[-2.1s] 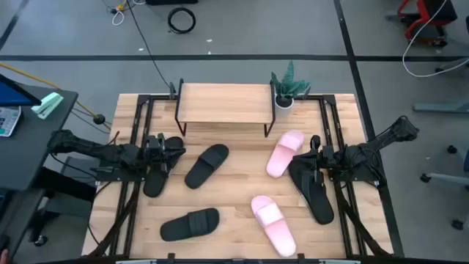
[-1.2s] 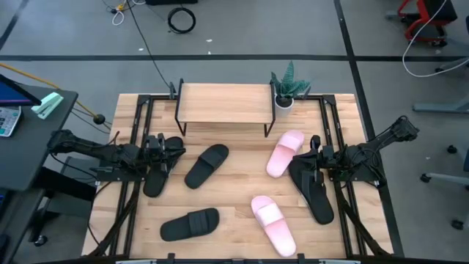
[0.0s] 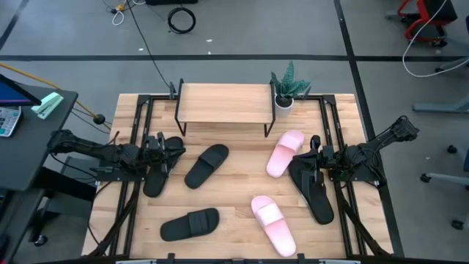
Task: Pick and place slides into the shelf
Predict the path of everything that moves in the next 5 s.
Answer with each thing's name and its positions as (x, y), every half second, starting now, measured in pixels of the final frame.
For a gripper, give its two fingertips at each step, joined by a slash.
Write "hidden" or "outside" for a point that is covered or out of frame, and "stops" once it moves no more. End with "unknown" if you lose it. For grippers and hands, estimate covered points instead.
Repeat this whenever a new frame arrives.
black slide sandal: (207, 166) (207, 166) (207, 166) (207, 166) (207, 166) (209, 163) (216, 166) (207, 143) (196, 116) (194, 104) (192, 96)
robot's left gripper: (186, 150)/(186, 151) (186, 151)/(186, 153) (188, 145)/(189, 154) (202, 155)/(202, 164) (209, 154)/(208, 163) (210, 152)/(210, 156) (216, 157)/(216, 157) (207, 141)/(207, 141) (186, 100)/(186, 100) (193, 84)/(193, 85) (188, 87)/(188, 88)
robot's right gripper: (293, 158)/(293, 158) (294, 156)/(294, 156) (296, 149)/(296, 146) (275, 152)/(275, 146) (268, 147)/(269, 142) stops

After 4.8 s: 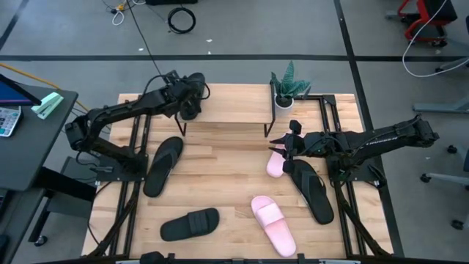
black slide sandal: (190, 224) (190, 224) (190, 224) (190, 224) (190, 224) (190, 224) (190, 224) (190, 224) (190, 224) (193, 224) (200, 221)
robot's left gripper: (188, 86)/(188, 87) (187, 87)/(188, 89) (184, 85)/(188, 91) (188, 81)/(193, 89) (194, 143)/(193, 151) (186, 187)/(184, 194) (191, 206)/(189, 216) (189, 218)/(187, 227) (192, 215)/(190, 221) (196, 215)/(195, 220) (202, 212)/(202, 215)
robot's right gripper: (268, 148)/(269, 143) (268, 148)/(269, 143) (268, 148)/(269, 143) (268, 148)/(269, 143) (268, 148)/(269, 143) (268, 148)/(269, 143) (269, 148)/(270, 143) (269, 148)/(270, 144) (269, 160)/(270, 155) (270, 167)/(271, 162) (271, 169)/(271, 164)

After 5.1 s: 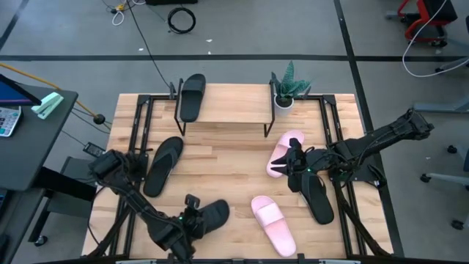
black slide sandal: (202, 221) (212, 208) (220, 147) (224, 101) (222, 90) (214, 92) stops
robot's left gripper: (203, 210)/(203, 212) (209, 198)/(209, 199) (214, 138)/(214, 138) (219, 86)/(220, 86) (213, 81)/(214, 81) (206, 83)/(207, 83) (205, 84)/(208, 88) (207, 86)/(211, 92) (241, 140)/(244, 149) (250, 180)/(251, 189) (267, 211)/(266, 221)

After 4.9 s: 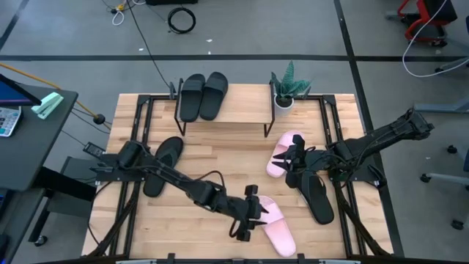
pink slide sandal: (285, 153) (285, 153) (285, 153) (285, 153) (286, 153) (283, 165) (273, 168) (261, 136) (257, 108) (260, 101) (263, 100)
robot's left gripper: (268, 211)/(267, 222) (268, 190)/(268, 199) (274, 174)/(275, 182) (271, 168)/(273, 177) (270, 161)/(271, 170) (266, 162)/(267, 171) (241, 135)/(243, 145) (224, 117)/(226, 128) (219, 112)/(222, 122) (216, 115)/(218, 125) (214, 116)/(217, 126)
robot's right gripper: (272, 163)/(273, 158) (282, 172)/(283, 167) (287, 151)/(290, 146) (287, 149)/(292, 142) (288, 145)/(289, 143) (285, 155)/(285, 154) (272, 158)/(272, 158) (263, 117)/(263, 116) (258, 91)/(258, 90) (263, 88)/(263, 87) (267, 87)/(267, 85)

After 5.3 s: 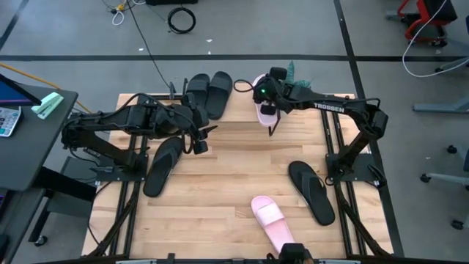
pink slide sandal: (273, 225) (273, 225) (273, 225) (273, 225) (273, 225) (272, 222) (269, 218) (266, 214) (263, 207) (267, 180) (283, 131)
robot's left gripper: (214, 116)/(217, 125) (214, 116)/(217, 126) (211, 118)/(214, 128) (207, 120)/(210, 129) (207, 120)/(210, 129) (207, 120)/(211, 129) (207, 120)/(211, 129) (207, 120)/(211, 129) (207, 120)/(211, 129) (218, 120)/(221, 129) (242, 105)/(245, 113)
robot's right gripper: (267, 89)/(268, 84) (268, 91)/(269, 86) (265, 98)/(268, 93) (271, 187)/(270, 182) (276, 209)/(275, 203) (283, 223)/(280, 214) (275, 213)/(273, 205) (267, 200)/(267, 196) (260, 199)/(260, 198) (266, 171)/(266, 170) (294, 117)/(294, 116)

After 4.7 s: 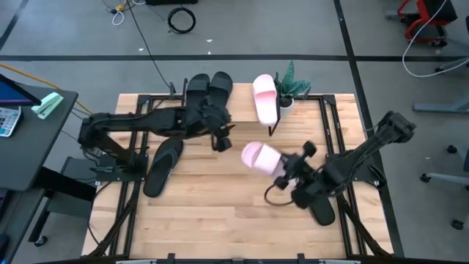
pink slide sandal: (271, 164) (292, 109) (283, 121) (273, 163) (269, 173) (266, 178) stops
robot's left gripper: (230, 116)/(234, 125) (252, 98)/(256, 106) (252, 91)/(255, 98) (241, 72)/(245, 80) (239, 73)/(243, 82) (238, 75)/(242, 83) (244, 90)/(247, 98) (261, 86)/(264, 95) (258, 83)/(261, 90) (259, 87)/(262, 94) (255, 85)/(258, 93)
robot's right gripper: (277, 151)/(277, 151) (302, 102)/(303, 101) (296, 109)/(296, 109) (279, 158)/(279, 158) (272, 170)/(272, 169) (271, 168)/(275, 163) (271, 172)/(275, 165) (277, 169)/(281, 162) stops

